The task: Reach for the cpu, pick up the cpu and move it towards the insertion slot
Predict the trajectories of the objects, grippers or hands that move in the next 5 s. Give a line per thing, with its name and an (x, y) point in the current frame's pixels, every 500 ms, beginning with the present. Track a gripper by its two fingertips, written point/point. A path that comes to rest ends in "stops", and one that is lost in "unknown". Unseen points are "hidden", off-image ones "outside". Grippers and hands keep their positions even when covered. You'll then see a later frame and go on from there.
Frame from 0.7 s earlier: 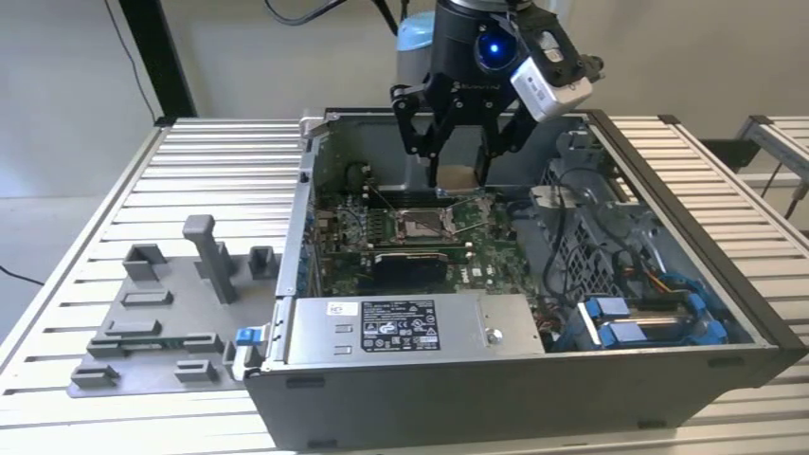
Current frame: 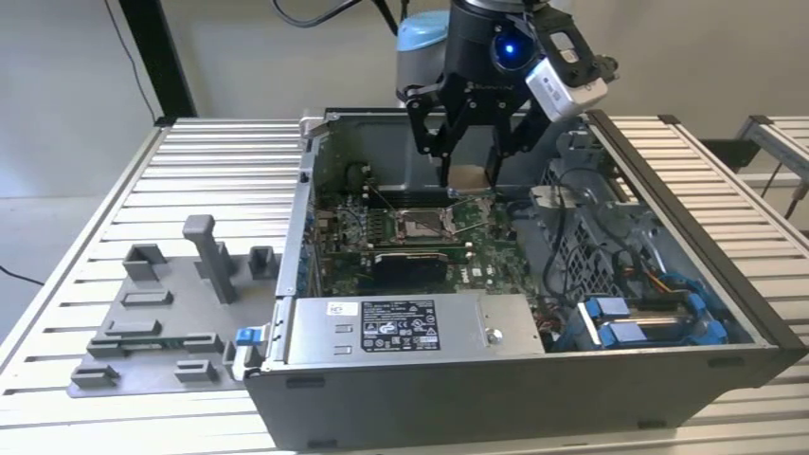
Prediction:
square silver CPU chip: (468, 178) (472, 178) (475, 178) (475, 178) (474, 177) (473, 173) (471, 168) (468, 163) (467, 160) stops
gripper: (471, 181)/(471, 181) (476, 181)/(476, 181) (478, 181)/(478, 181) (478, 181)/(478, 181) (477, 180)/(477, 180) (476, 178)/(476, 178) (474, 172)/(474, 172) (472, 166)/(472, 166) stops

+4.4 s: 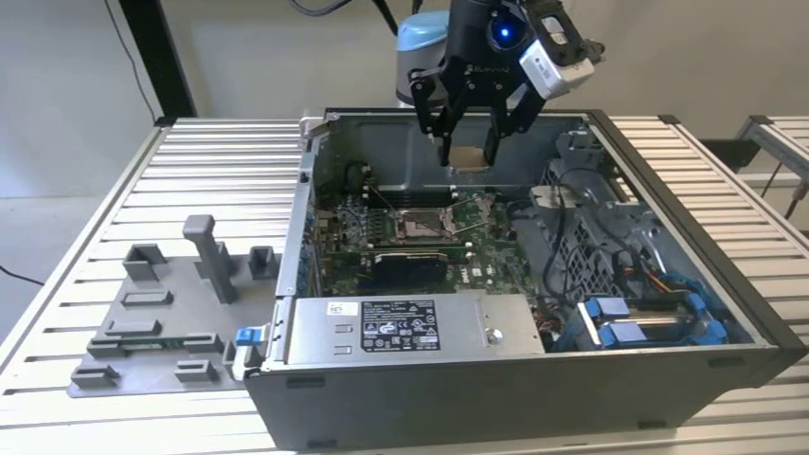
square silver CPU chip: (466, 158) (466, 157) (466, 155) (465, 154) (464, 151) (461, 145) (457, 140) (454, 135) (451, 131) (447, 129) (444, 127)
gripper: (470, 161)/(470, 161) (470, 161)/(470, 161) (470, 161)/(470, 161) (469, 158)/(469, 158) (468, 155)/(468, 155) (467, 151)/(467, 151) (464, 143)/(464, 143) (461, 137)/(461, 137) (452, 136)/(452, 136) stops

